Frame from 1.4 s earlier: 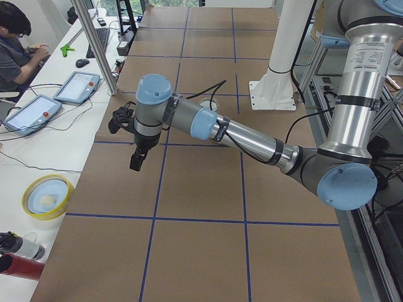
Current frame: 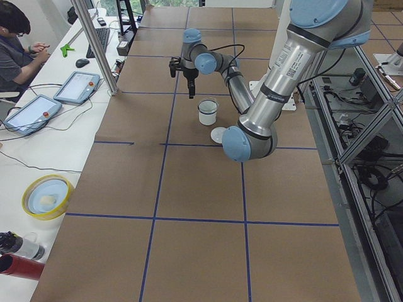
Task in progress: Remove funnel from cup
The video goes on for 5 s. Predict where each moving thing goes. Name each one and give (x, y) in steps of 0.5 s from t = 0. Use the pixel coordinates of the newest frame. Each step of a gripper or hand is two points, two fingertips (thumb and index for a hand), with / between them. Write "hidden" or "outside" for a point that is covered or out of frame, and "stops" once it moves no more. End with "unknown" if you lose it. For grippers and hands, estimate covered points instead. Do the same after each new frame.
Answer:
clear funnel: (208, 105) (208, 105) (208, 105) (208, 104) (207, 99) (206, 94) (202, 90) (177, 92) (159, 97) (152, 106) (145, 114)
human hand on the left: (44, 44)/(50, 46) (44, 49)/(48, 53) (44, 55)/(46, 59) (43, 59)/(44, 65) outside outside outside outside (43, 52)/(45, 55) (36, 39)/(38, 41) (28, 27)/(31, 26)
human hand on the right: (45, 51)/(50, 54) outside outside outside outside outside outside outside outside outside (25, 31)/(28, 31)
robot's left gripper: (192, 99)/(191, 87) (204, 101)/(203, 92) (208, 102)/(207, 96) (208, 102)/(207, 98) (208, 101)/(208, 99) (209, 95)/(209, 95) (200, 80)/(200, 80) (173, 79)/(173, 78) (148, 95)/(148, 95) (139, 105)/(138, 104) (140, 107)/(140, 106)

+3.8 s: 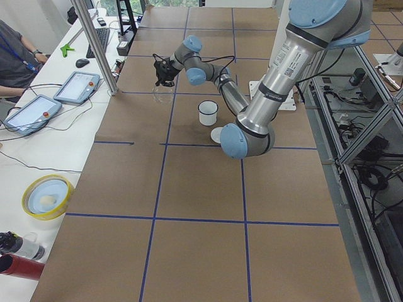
clear funnel: (162, 94) (155, 102) (148, 111) stops
human hand on the left: (46, 57)/(48, 61) (39, 45)/(41, 47) (31, 32)/(35, 33) (27, 26)/(31, 25) (26, 25)/(30, 25) stops
robot's left gripper: (158, 86)/(158, 86) (141, 102)/(141, 102) (139, 106)/(139, 106) (144, 110)/(139, 103) (152, 98)/(145, 83) (173, 94)/(171, 78) (200, 112)/(201, 96) (220, 133)/(220, 118) (221, 140)/(221, 127) (220, 135)/(219, 125) (221, 136)/(220, 126)

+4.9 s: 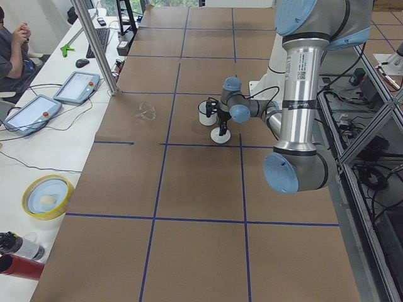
white round lid: (220, 135) (219, 131) (219, 127) (217, 122) (213, 113) (209, 105) stops
human hand on the left: (23, 26)/(27, 25) (23, 26)/(27, 25) (23, 26)/(28, 25) (23, 26)/(28, 25) (23, 26)/(27, 25) (23, 26)/(27, 26) (23, 27)/(28, 26) (26, 31)/(31, 31) (35, 43)/(39, 46) (39, 54)/(43, 58) (41, 63)/(42, 68)
human hand on the right: (21, 31)/(27, 31) (21, 31)/(27, 31) (21, 31)/(27, 31) (21, 31)/(27, 32) (22, 31)/(27, 32) (22, 31)/(27, 32) (22, 32)/(27, 33) (24, 38)/(29, 39) (33, 58)/(38, 59) (37, 67)/(42, 68) (38, 69)/(42, 70)
robot's left gripper: (221, 136)/(220, 126) (221, 136)/(221, 127) (221, 134)/(220, 129) (218, 118)/(218, 113) (217, 99)/(217, 94) (210, 99)/(210, 95) (207, 102)/(207, 98) stops

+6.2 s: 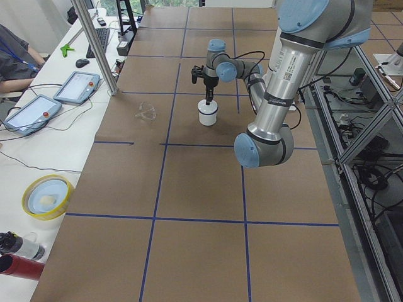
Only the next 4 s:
robot's left gripper: (208, 105)/(208, 101) (208, 105)/(208, 101) (208, 107)/(208, 99) (205, 104)/(206, 92) (185, 126)/(191, 113) (172, 178)/(181, 160) (187, 229)/(193, 206) (190, 231)/(193, 207) (187, 228)/(191, 204)

